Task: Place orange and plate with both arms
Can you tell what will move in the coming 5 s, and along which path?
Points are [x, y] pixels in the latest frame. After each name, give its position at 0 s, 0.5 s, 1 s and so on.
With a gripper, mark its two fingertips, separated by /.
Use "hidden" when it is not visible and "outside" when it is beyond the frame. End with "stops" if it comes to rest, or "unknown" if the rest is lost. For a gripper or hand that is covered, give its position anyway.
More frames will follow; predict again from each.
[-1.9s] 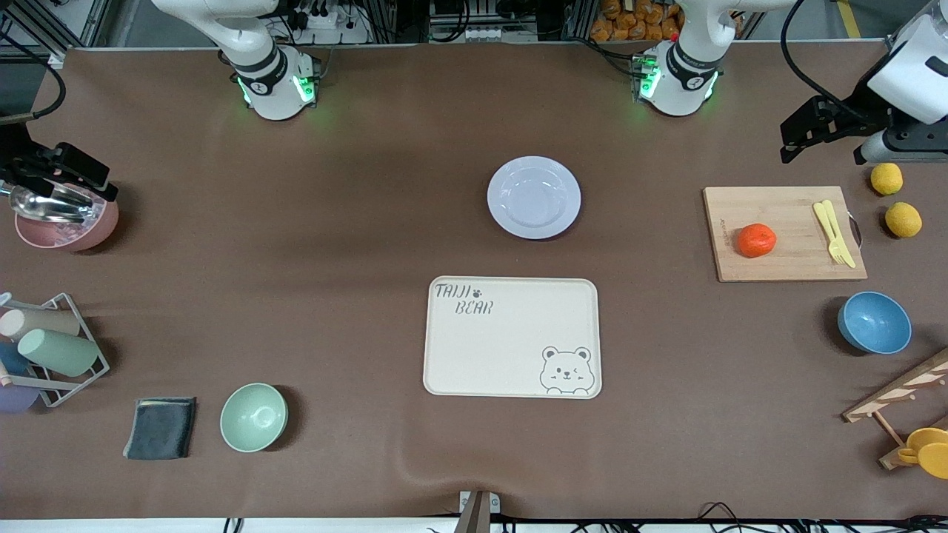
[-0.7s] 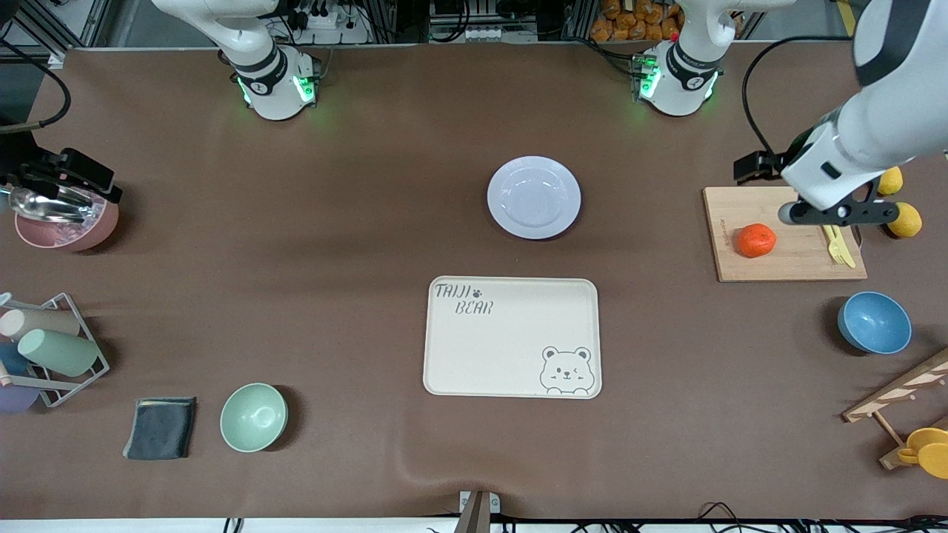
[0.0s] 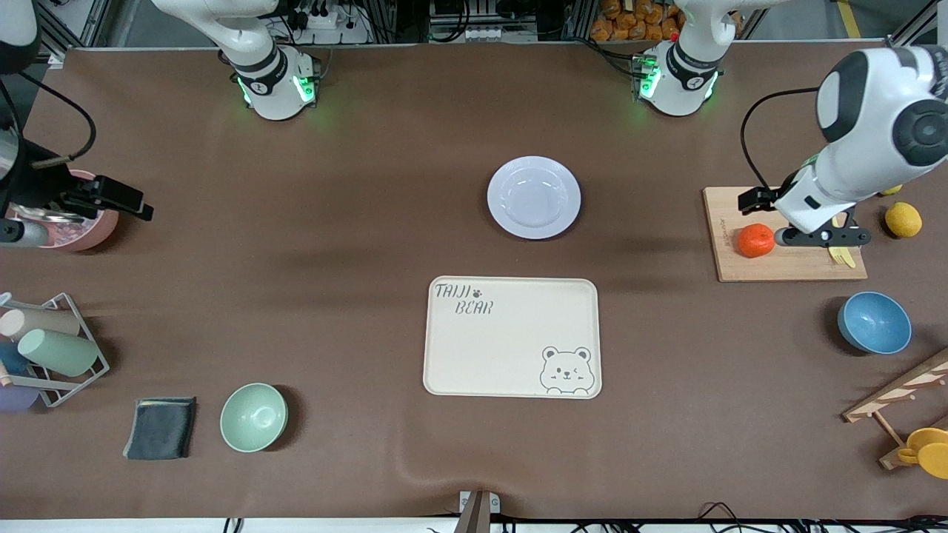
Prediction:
robot's left gripper: [746, 212]/[795, 212] [745, 220]/[789, 229] [740, 228]/[782, 242] [740, 231]/[780, 244] [746, 235]/[777, 246] [750, 243]/[780, 254] [734, 238]/[769, 247] [630, 218]/[664, 222] [525, 196]/[557, 197] [507, 199]/[537, 198] [512, 200]/[541, 198]
robot's right gripper: [98, 213]/[149, 215] [148, 234]/[190, 235] [179, 240]/[212, 243] [198, 247]/[225, 253] [230, 254]/[249, 264] [255, 258]/[270, 271] [284, 263]/[296, 274] [315, 264]/[327, 270] [339, 263]/[351, 267] [357, 265]/[371, 266] [378, 261]/[391, 258]

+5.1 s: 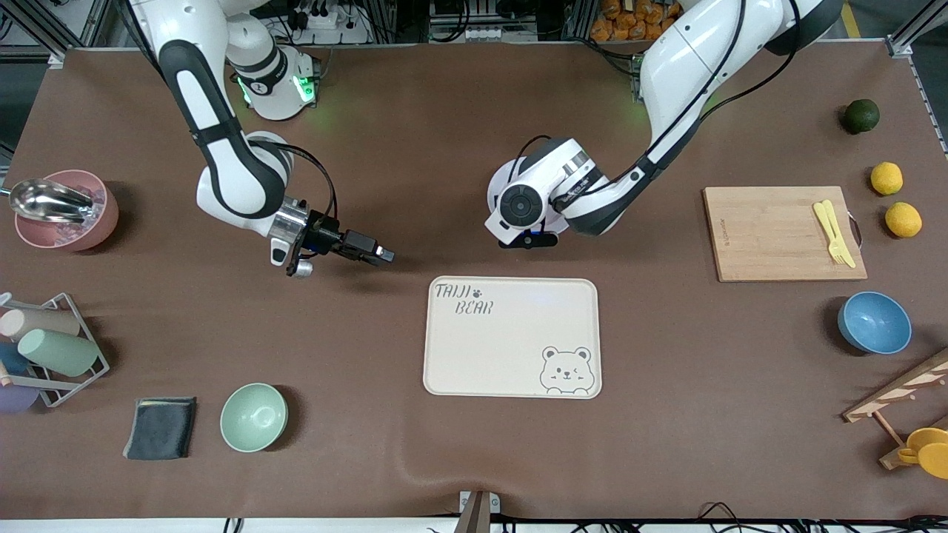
orange: hidden hidden [530, 201] [530, 201] [530, 201] [530, 201] [530, 201] [530, 201] [536, 203] [547, 212] [540, 251]
white plate: [533, 197] [533, 197] [533, 197] [533, 197] [533, 197] [533, 197] [533, 197] [535, 197] [537, 198] [545, 205] [539, 241]
robot's left gripper: [514, 199]/[542, 197] [509, 199]/[545, 195] [536, 226]/[577, 216] [604, 239]/[653, 231] [676, 245]/[729, 242] [739, 233]/[797, 228] [800, 202]/[863, 201] [808, 182]/[874, 183] [818, 181]/[883, 180] [814, 183]/[879, 183] [812, 186]/[876, 186]
robot's right gripper: [380, 261]/[393, 258] [397, 254]/[409, 248] [408, 247]/[417, 238] [438, 232]/[446, 224] [460, 219]/[467, 213] [473, 211]/[480, 204] [486, 205]/[493, 199] [494, 198]/[498, 194] [498, 195]/[499, 195] [505, 201]/[506, 201] [512, 205]/[513, 205]

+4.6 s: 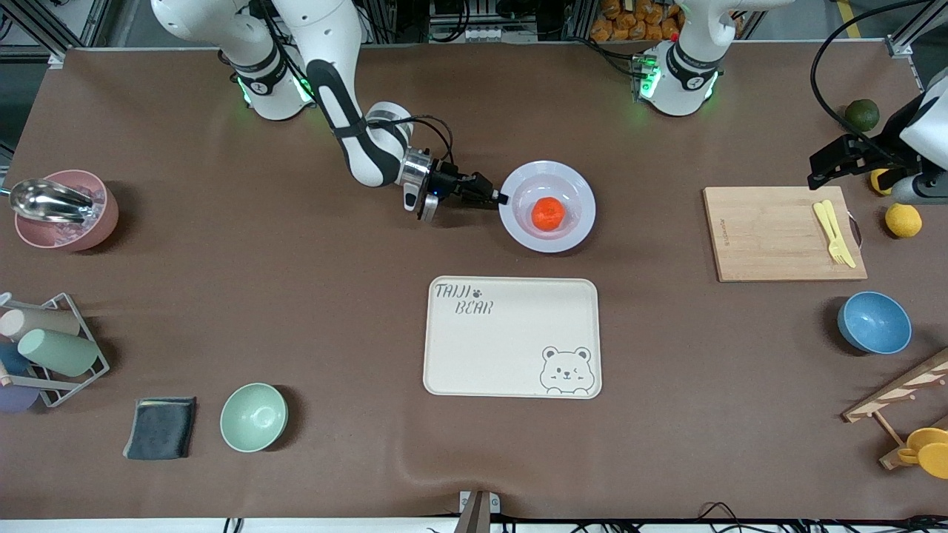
orange: [548, 213] [539, 257] [525, 299] [499, 339] [506, 341] stops
white plate: [547, 206] [538, 246] [525, 286] [499, 326] [507, 328] stops
robot's right gripper: [507, 201]/[508, 201] [511, 211]/[511, 210] [487, 270]/[487, 270] [462, 305]/[463, 305] [469, 308]/[470, 308] [474, 310]/[475, 310] [462, 313]/[468, 314] [460, 313]/[465, 315] [446, 320]/[453, 324] [421, 327]/[429, 334] [359, 321]/[377, 335]

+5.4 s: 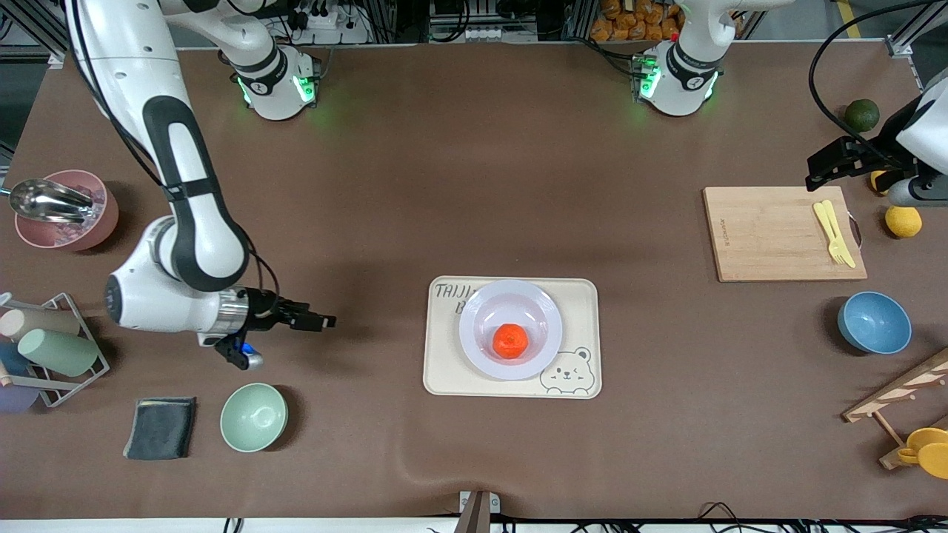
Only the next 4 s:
robot's right gripper: [307, 309]/[332, 321] [214, 303]/[250, 308] [138, 300]/[178, 297] [96, 272]/[137, 268] [70, 233]/[117, 234] [47, 200]/[98, 203] [64, 198]/[120, 201] stops

